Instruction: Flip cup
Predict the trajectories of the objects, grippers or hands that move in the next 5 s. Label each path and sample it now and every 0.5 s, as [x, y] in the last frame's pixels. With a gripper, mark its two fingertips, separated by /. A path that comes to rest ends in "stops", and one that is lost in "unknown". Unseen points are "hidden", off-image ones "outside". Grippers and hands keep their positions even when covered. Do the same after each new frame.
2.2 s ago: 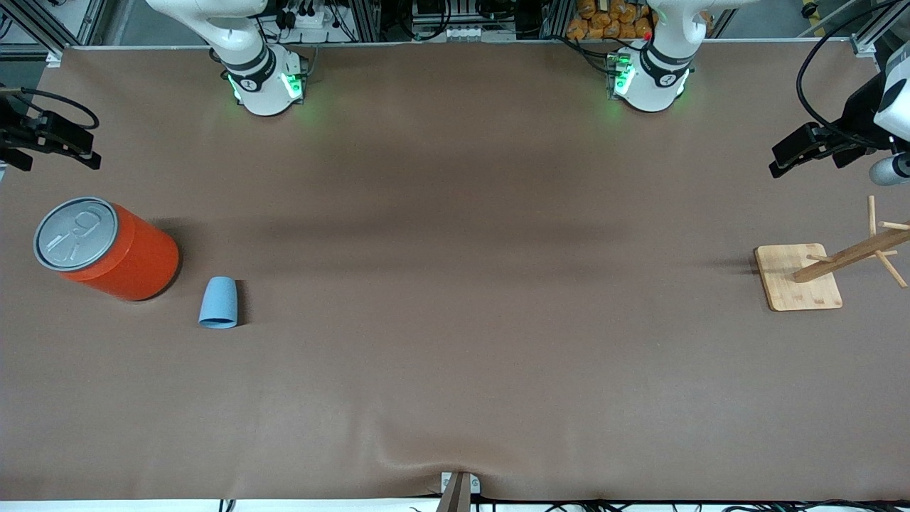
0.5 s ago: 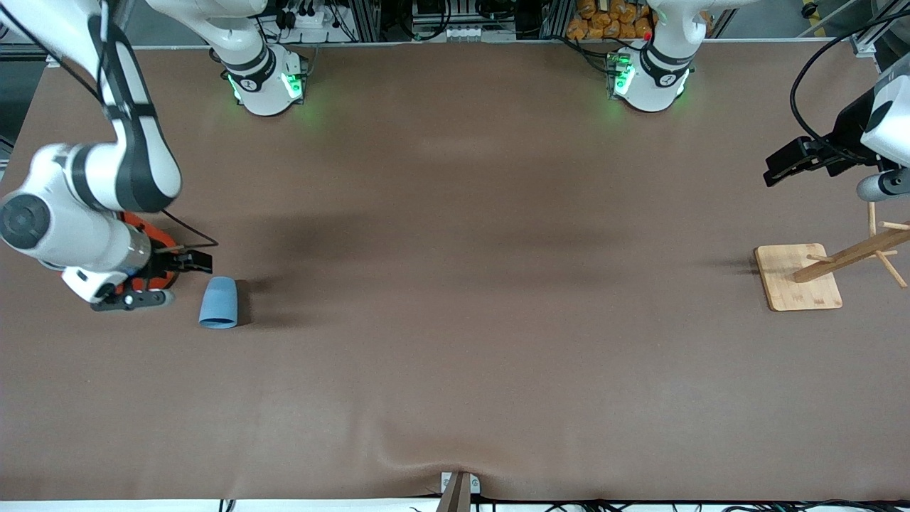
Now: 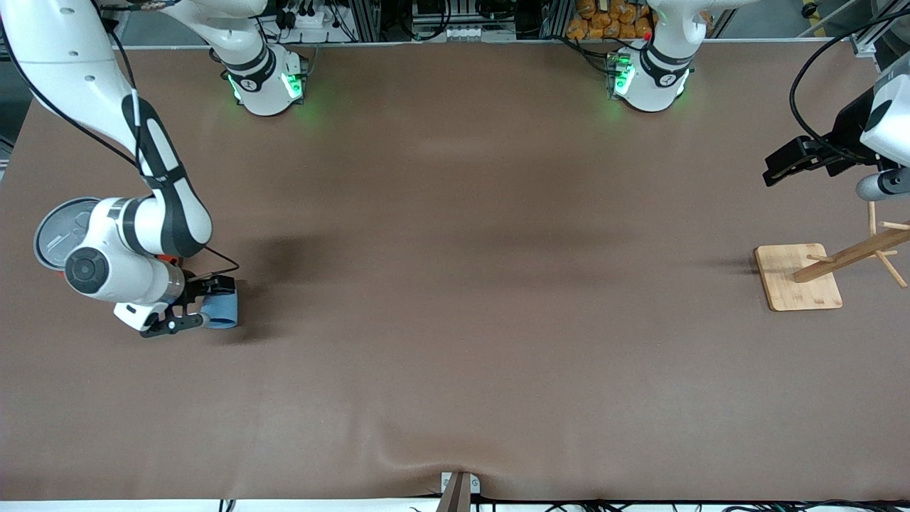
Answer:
blue cup: [219, 303] [219, 303] [249, 307] [300, 308] [438, 259] [445, 265] [451, 273] stops
robot's left gripper: [768, 182]/[826, 172] [770, 182]/[827, 172] [770, 182]/[827, 172] [771, 182]/[828, 172] [771, 182]/[828, 172] [771, 182]/[828, 172] [757, 196]/[812, 186] [691, 219]/[740, 214] [570, 257]/[608, 256] [532, 274]/[561, 266] [509, 280]/[531, 274]
robot's right gripper: [191, 298]/[228, 289] [201, 308]/[237, 299] [206, 314]/[236, 305] [287, 317]/[315, 294] [438, 272]/[449, 243] [446, 281]/[448, 254] [455, 290]/[455, 258] [464, 272]/[467, 238] [399, 259]/[414, 221] [276, 269]/[313, 229] [265, 272]/[303, 234]

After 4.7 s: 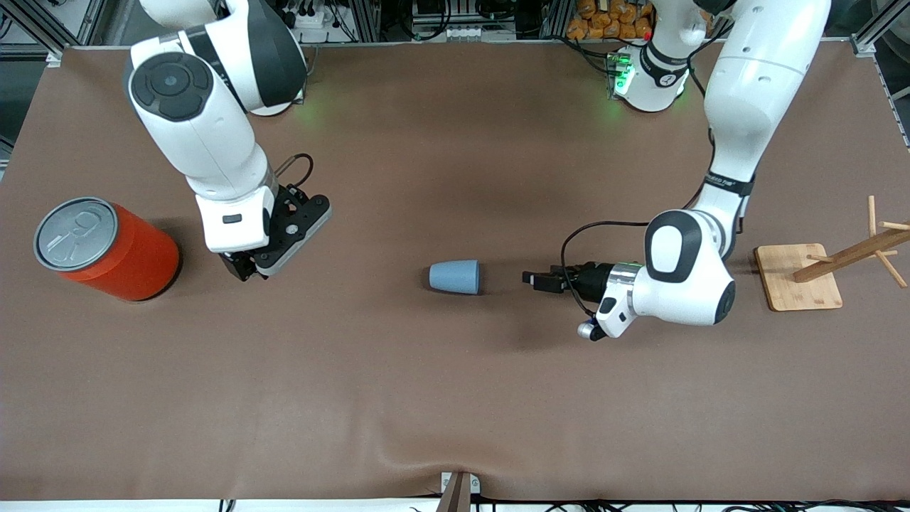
blue cup: [455, 277] [455, 277] [455, 277] [455, 277] [457, 279] [460, 281] [503, 293] [596, 320] [650, 322] [673, 310] [680, 302]
robot's left gripper: [523, 277]/[549, 270] [504, 280]/[525, 276] [489, 282]/[511, 278] [473, 281]/[493, 278] [460, 281]/[477, 276] [454, 276]/[456, 275] [480, 295]/[482, 295] [573, 317]/[576, 318] [656, 320]/[659, 320] [662, 307]/[665, 307] [670, 304]/[673, 303]
robot's right gripper: [263, 274]/[301, 235] [259, 275]/[298, 238] [238, 294]/[280, 264] [222, 300]/[264, 279] [220, 301]/[261, 281] [218, 293]/[258, 275] [212, 288]/[252, 271] [122, 240]/[168, 228] [46, 170]/[104, 168] [34, 177]/[94, 176] [25, 176]/[87, 174]

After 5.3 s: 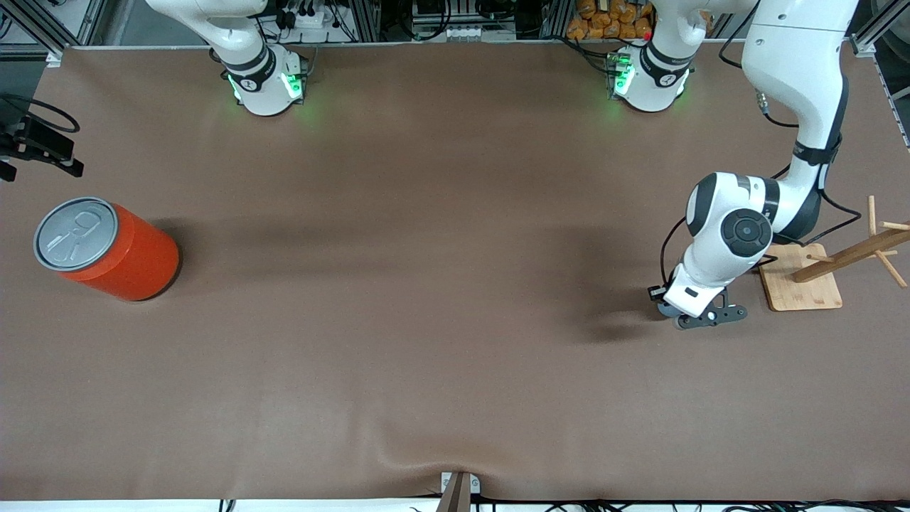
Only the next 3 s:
robot's left gripper: [665, 303]/[669, 302] [663, 312]/[693, 306] [711, 305]/[758, 291] [727, 273]/[776, 259] [749, 231]/[804, 220] [791, 197]/[850, 190] [783, 170]/[842, 164]
robot's right gripper: [17, 175]/[80, 171] [29, 158]/[89, 160] stops

